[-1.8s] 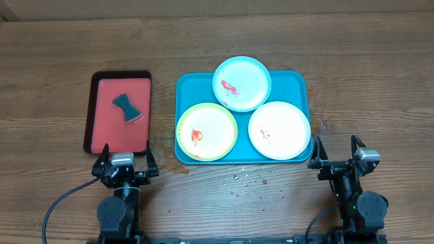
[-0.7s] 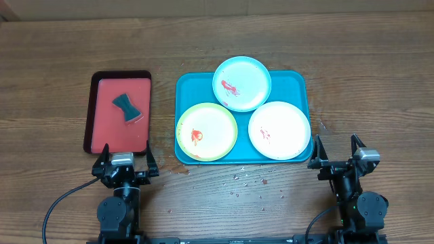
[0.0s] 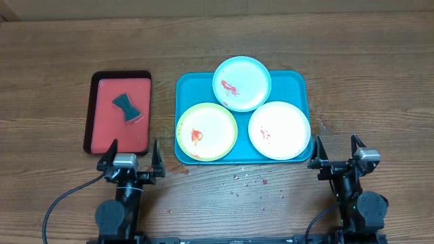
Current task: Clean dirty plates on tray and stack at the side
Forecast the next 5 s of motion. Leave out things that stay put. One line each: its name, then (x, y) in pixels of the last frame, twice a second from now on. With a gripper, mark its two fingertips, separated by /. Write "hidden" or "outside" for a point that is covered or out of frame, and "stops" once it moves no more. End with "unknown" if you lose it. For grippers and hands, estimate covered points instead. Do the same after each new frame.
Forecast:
left gripper: (115, 139)/(157, 140) (112, 131)/(160, 141) (95, 95)/(146, 92) (100, 96)/(137, 86) (107, 99)/(133, 86) (116, 105)/(139, 94) (118, 108)/(141, 95) stops

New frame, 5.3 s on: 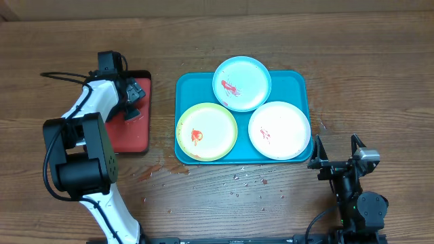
green and pink sponge: (127, 108) (132, 108) (134, 109) (134, 110) (136, 112) (132, 114) (124, 110) (115, 95) (119, 111) (119, 101) (135, 91)
left gripper: (117, 110)/(142, 95) (121, 116)/(142, 104) (115, 122)/(149, 100) (118, 124)/(148, 104) (125, 121)/(147, 107) (122, 119)/(140, 106) (117, 112)/(130, 102) (108, 95)/(122, 87) (113, 111)/(125, 104) (113, 101)/(125, 95) (129, 91)/(142, 85)

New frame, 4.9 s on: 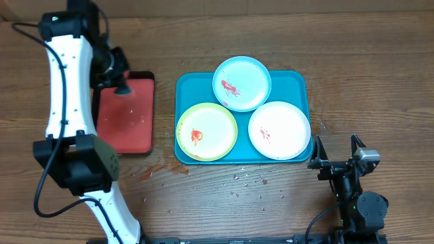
green and pink sponge: (119, 83) (200, 121) (205, 121) (210, 122) (215, 123) (212, 124) (208, 127) (203, 133) (204, 133) (206, 133) (209, 134)
left gripper: (113, 84)/(125, 77) (193, 119)/(207, 117) (198, 120)/(212, 118) (203, 121)/(217, 120) (208, 121)/(222, 121) (205, 122)/(219, 122) (201, 125)/(215, 125) (197, 130)/(210, 130) (198, 129)/(211, 130) (200, 129)/(213, 130) (203, 131)/(216, 132)
right gripper: (317, 136)/(354, 134) (317, 136)/(354, 134) (323, 128)/(365, 123) (329, 121)/(377, 111) (336, 113)/(388, 100) (279, 103)/(305, 72) (251, 105)/(263, 76) (242, 115)/(248, 100) (235, 119)/(240, 110) (234, 121)/(238, 114) (233, 122)/(237, 117)

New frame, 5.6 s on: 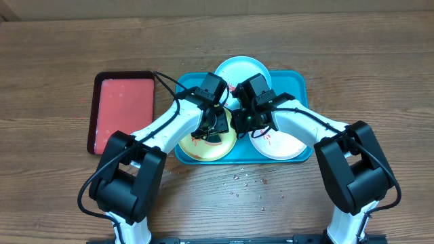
green and pink sponge: (213, 136) (208, 137) (198, 135) (205, 126) (207, 141) (196, 134) (166, 122) (136, 110) (112, 101) (107, 103) (108, 104)
yellow plate: (207, 132) (207, 132) (207, 133) (207, 133) (207, 133) (207, 132) (207, 116) (207, 100) (206, 89) (205, 97) (222, 76)
left gripper: (207, 132)/(220, 134) (202, 133)/(215, 134) (192, 131)/(204, 134) (199, 123)/(211, 126) (201, 137)/(214, 139) (191, 131)/(203, 135) (161, 121)/(173, 121) (131, 111)/(143, 107) (106, 103)/(119, 96) (102, 105)/(115, 98) (102, 106)/(115, 98)
right gripper: (232, 124)/(235, 121) (232, 124)/(235, 121) (233, 125)/(235, 121) (232, 124)/(235, 121) (232, 123)/(235, 120) (232, 123)/(235, 120) (227, 113)/(231, 110) (222, 103)/(226, 100) (218, 96)/(223, 93) (217, 102)/(222, 98) (241, 86)/(245, 83)

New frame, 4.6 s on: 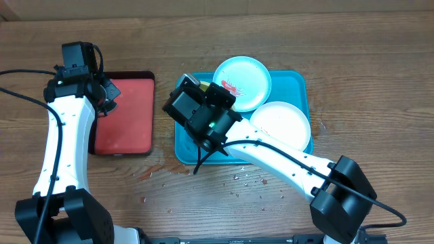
green and pink sponge: (106, 104) (108, 104) (112, 104) (117, 104) (117, 104) (125, 100) (146, 101) (158, 101) stops
yellow plate: (204, 99) (234, 73) (290, 58) (339, 73) (336, 84) stops
light blue plate: (242, 84) (242, 84) (242, 84) (242, 84) (242, 84) (242, 84) (242, 84) (230, 89) (219, 94) stops
left gripper: (101, 106)/(114, 98) (103, 106)/(115, 98) (106, 106)/(118, 98) (110, 106)/(122, 98) (110, 106)/(122, 98) (119, 102)/(130, 94) (139, 102)/(150, 94) (152, 102)/(162, 94) stops
right gripper: (217, 103)/(222, 100) (254, 83)/(258, 79) (319, 65)/(320, 60) (365, 87)/(367, 82) (357, 90)/(359, 86) (305, 75)/(309, 63) (275, 83)/(278, 75) (246, 96)/(248, 92) (240, 94)/(242, 90) stops

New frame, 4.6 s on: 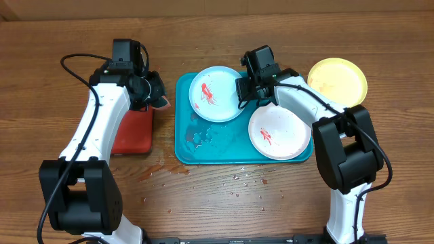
green and pink sponge: (158, 101) (158, 101) (158, 101) (178, 93) (199, 86) (206, 97) (210, 109) (209, 108) (206, 105) (199, 98) (198, 94)
light blue plate: (218, 94) (219, 94) (218, 105) (217, 106) (216, 106) (216, 107) (215, 108) stops
left gripper: (152, 102)/(162, 94) (152, 102)/(162, 94) (152, 102)/(162, 94) (172, 96)/(182, 88) (193, 89)/(202, 82) (200, 99)/(211, 93) (203, 109)/(216, 104) (203, 107)/(216, 103) (199, 103)/(213, 100) (193, 96)/(206, 94) (192, 91)/(205, 89)
right gripper: (238, 93)/(240, 88) (241, 96)/(243, 91) (239, 103)/(241, 98) (239, 101)/(241, 96) (239, 99)/(241, 94) (238, 99)/(240, 94) stops

